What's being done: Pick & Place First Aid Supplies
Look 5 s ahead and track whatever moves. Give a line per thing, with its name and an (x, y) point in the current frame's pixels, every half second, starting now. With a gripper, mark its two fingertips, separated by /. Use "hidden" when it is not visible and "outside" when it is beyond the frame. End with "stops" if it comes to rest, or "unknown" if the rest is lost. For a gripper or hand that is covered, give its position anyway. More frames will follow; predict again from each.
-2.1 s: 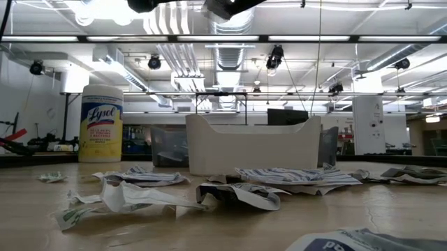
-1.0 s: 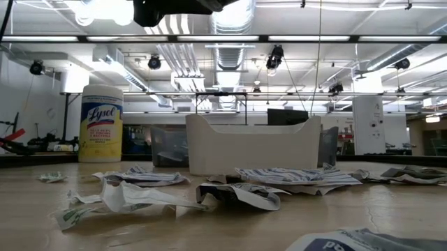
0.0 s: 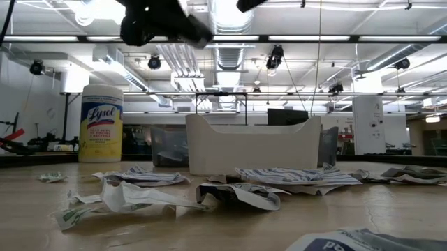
small gray and white packet: (198, 34) (191, 52) (195, 50) (200, 68) (200, 92) (205, 122) hidden hidden hidden hidden hidden
robot's left gripper: (200, 39)/(200, 39) (193, 56)/(193, 56) (196, 54)/(196, 54) (202, 73)/(202, 73) (201, 96)/(201, 96) (208, 131)/(208, 131) (224, 141)/(224, 141) (218, 147)/(219, 147) (202, 127)/(208, 124) (186, 60)/(193, 51) (168, 24)/(174, 9)
robot's right gripper: (240, 10)/(242, 13) (335, 59)/(327, 59) (362, 29)/(356, 33) outside/(363, 6) outside outside (377, 4)/(373, 10) stops

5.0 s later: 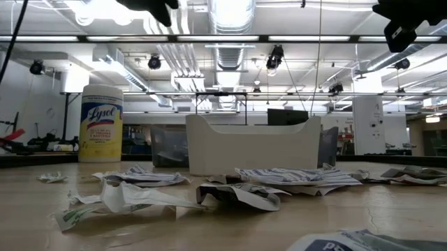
blue and white prep pad packet: (370, 245) (370, 245) (370, 245) (370, 245) (370, 245) (370, 245) (370, 245) (370, 245) (372, 243) (384, 229) (395, 216)
robot's left gripper: (168, 24)/(174, 9) (173, 17)/outside (133, 58)/(132, 41) (103, 50)/(94, 32) (91, 41)/(75, 22) (84, 39)/(63, 21) (77, 46)/(55, 28) (75, 45)/(52, 27) stops
robot's right gripper: (377, 3)/(374, 8) outside outside outside outside outside (371, 4)/(382, 33) (416, 107)/(423, 124) (401, 140)/(411, 153) (420, 195)/(432, 201) outside

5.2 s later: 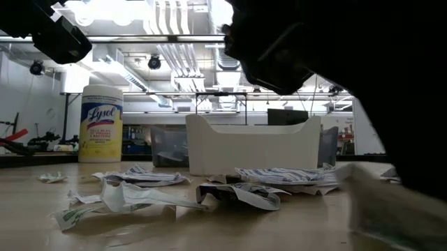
blue and white prep pad packet: (400, 211) (416, 211) (415, 219) (415, 219) (415, 216) (415, 212) (415, 215) (416, 218) (416, 215) (424, 207) (291, 73)
robot's left gripper: (74, 44)/(51, 26) (74, 44)/(51, 26) (78, 34)/(55, 14) (78, 35)/(55, 14) (77, 35)/(55, 14) (77, 35)/(55, 14) (77, 35)/(55, 14) (78, 35)/(55, 14) (78, 35)/(55, 14) (77, 35)/(55, 14) (84, 17)/outside
robot's right gripper: outside outside (385, 132)/(385, 132) outside outside outside outside outside outside outside (338, 94)/(338, 94)

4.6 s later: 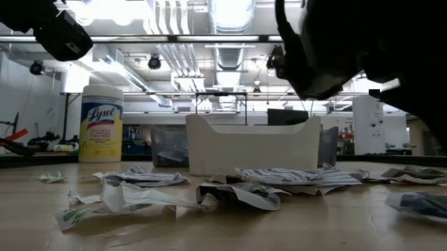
blue and white prep pad packet: (426, 205) (257, 40) hidden hidden hidden hidden hidden hidden (156, 20) (179, 39) (206, 71)
robot's left gripper: (78, 35)/(55, 14) (86, 12)/outside outside outside (149, 4)/outside (154, 3)/outside outside outside (159, 24)/(159, 24) (183, 43)/(183, 43) (209, 77)/(209, 77)
robot's right gripper: outside (275, 52)/(275, 52) outside (175, 12)/(175, 12) (170, 10)/(170, 10) (166, 7)/(166, 7) (162, 4)/(162, 4) (157, 13)/(164, 16) (230, 29)/(238, 30) (243, 2)/(246, 3) (294, 8)/(296, 8)

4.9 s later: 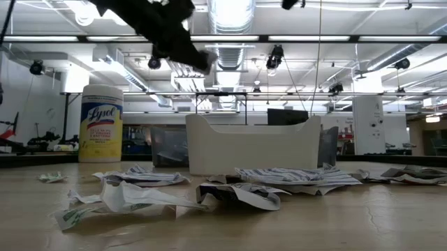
blue and white prep pad packet: (205, 62) (210, 107) (206, 119) hidden hidden hidden hidden hidden hidden hidden hidden
robot's left gripper: (207, 66)/(207, 66) (210, 112)/(210, 112) (205, 123)/(205, 123) (201, 126)/(201, 126) (196, 130)/(196, 130) (194, 148)/(194, 148) (190, 143)/(198, 141) (183, 98)/(193, 92) (181, 52)/(189, 38) (169, 32)/(177, 9) (135, 58)/(149, 32)
robot's right gripper: (286, 9)/(288, 9) (320, 21)/(320, 23) (345, 33)/(345, 35) (360, 10)/(358, 14) (360, 17)/(358, 22) (360, 18)/(358, 23) (360, 18)/(358, 23) (360, 18)/(358, 23) (360, 18)/(358, 22) (363, 39)/(361, 43) (373, 28)/(370, 32)

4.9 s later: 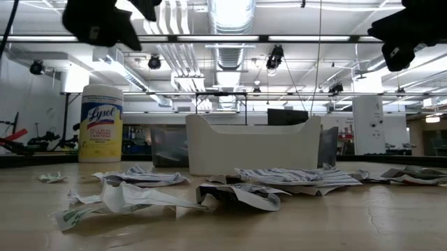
robot's left gripper: (140, 48)/(152, 22) (169, 105)/(186, 83) (211, 120)/(229, 92) (193, 151)/(209, 136) (196, 152)/(217, 135) (207, 131)/(226, 122) (208, 173)/(229, 173) (221, 165)/(241, 161) (190, 178)/(210, 179) (191, 184)/(212, 186) (189, 191)/(210, 193)

